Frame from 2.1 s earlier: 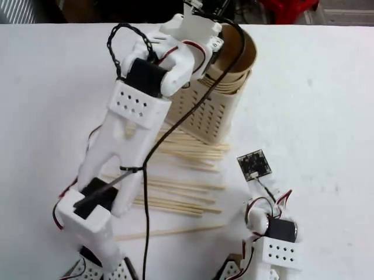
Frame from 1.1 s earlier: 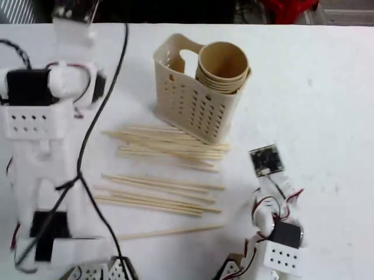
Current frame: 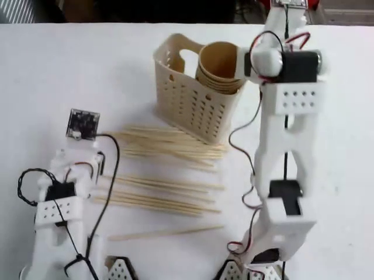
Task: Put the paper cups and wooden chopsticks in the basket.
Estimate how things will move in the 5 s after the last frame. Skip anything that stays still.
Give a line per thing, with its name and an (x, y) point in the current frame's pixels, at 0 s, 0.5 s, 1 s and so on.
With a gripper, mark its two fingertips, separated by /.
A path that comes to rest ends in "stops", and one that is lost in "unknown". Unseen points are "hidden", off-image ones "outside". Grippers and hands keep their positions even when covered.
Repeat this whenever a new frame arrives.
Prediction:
left gripper: (95, 168)/(89, 167) (95, 168)/(89, 167) (95, 168)/(89, 167) (95, 168)/(89, 167) (95, 168)/(89, 167) (95, 168)/(89, 167) (89, 166)/(83, 165) (74, 177)/(68, 177) (67, 185)/(61, 186) stops
right gripper: (257, 65)/(266, 65) (243, 86)/(257, 86) (243, 86)/(257, 86) (241, 87)/(254, 84) (239, 86)/(252, 81) (242, 73)/(255, 68) (208, 113)/(217, 105) (173, 162)/(181, 150) (167, 168)/(172, 156) (166, 161)/(170, 153) (166, 154)/(168, 149)

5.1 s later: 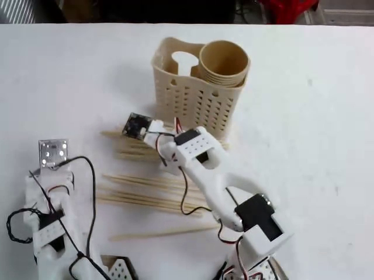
wooden chopstick: (162, 149) (167, 109) (171, 70) (176, 30) (176, 32) hidden hidden hidden (183, 55) stops
wooden chopstick: (170, 154) (170, 154) (170, 154) (170, 154) (170, 154) (170, 154) (170, 154) (170, 154) (170, 154) (170, 154) (167, 140)
left gripper: (67, 185)/(61, 186) (69, 181)/(64, 181) (72, 177)/(66, 177) (75, 172)/(69, 172) (82, 115)/(77, 115) (83, 105)/(79, 105) (83, 107)/(79, 107) stops
right gripper: (165, 153)/(168, 148) (168, 112)/(172, 109) (170, 71)/(176, 69) (173, 30)/(179, 29) (170, 25)/(176, 24) (168, 28)/(179, 25) (167, 32)/(182, 28) (165, 36)/(186, 30) (171, 112)/(183, 100) (165, 164)/(170, 151) (162, 145)/(167, 135)

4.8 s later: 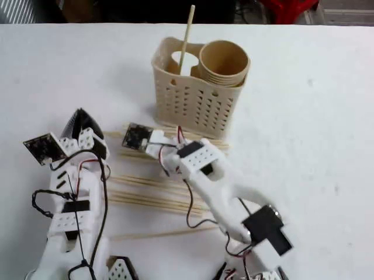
wooden chopstick: (170, 154) (162, 119) (155, 84) (151, 55) (164, 46) (177, 38) (176, 45) (172, 55) stops
wooden chopstick: (173, 151) (172, 154) (170, 157) stops
right gripper: (164, 159)/(169, 148) (159, 125)/(165, 116) (154, 90)/(160, 84) (152, 58)/(159, 54) (162, 33)/(169, 30) (172, 8)/(180, 6) (174, 3)/(186, 1) (174, 2)/(191, 0) (175, 2)/(193, 0) (159, 97)/(172, 87) (157, 136)/(166, 125)

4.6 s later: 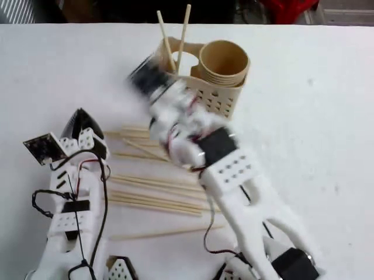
wooden chopstick: (169, 159) (169, 159) (169, 159) (164, 139) (154, 89) (160, 43) (177, 33) (178, 35) (181, 36) hidden (169, 73)
right gripper: (155, 121)/(167, 109) (157, 140)/(166, 129) (160, 159)/(165, 148) (159, 140)/(163, 135) (152, 91)/(158, 87) (153, 32)/(161, 29) (166, 3)/(174, 1) (165, 0)/(174, 0) (169, 1)/(178, 0) (174, 0)/(194, 0) (167, 23)/(190, 19)

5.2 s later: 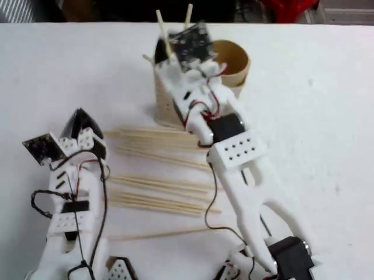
wooden chopstick: (167, 159) (167, 159) (167, 159) (167, 159) (167, 159) (167, 159) (168, 150) (173, 109) (178, 68) (181, 38) (175, 52)
right gripper: (161, 38)/(182, 31) (158, 140)/(168, 128) (165, 173)/(170, 159) (165, 171)/(170, 158) (164, 172)/(169, 159) (162, 167)/(166, 157) (162, 149)/(165, 145) (166, 97)/(171, 93) (170, 44)/(177, 41) (173, 2)/(183, 0) (172, 3)/(190, 0)

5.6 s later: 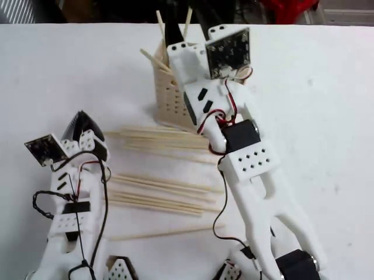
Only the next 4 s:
wooden chopstick: (167, 233) (167, 233) (167, 233) (167, 232) (165, 225) (164, 219) (163, 217) (163, 216) (162, 214)
right gripper: (171, 4)/(198, 0) (171, 87)/(187, 82) (171, 170)/(177, 164) (172, 234)/(171, 228) (179, 222)/(179, 216) (185, 210)/(187, 205) (181, 211)/(183, 206) (172, 216)/(173, 210) (172, 210)/(173, 204)

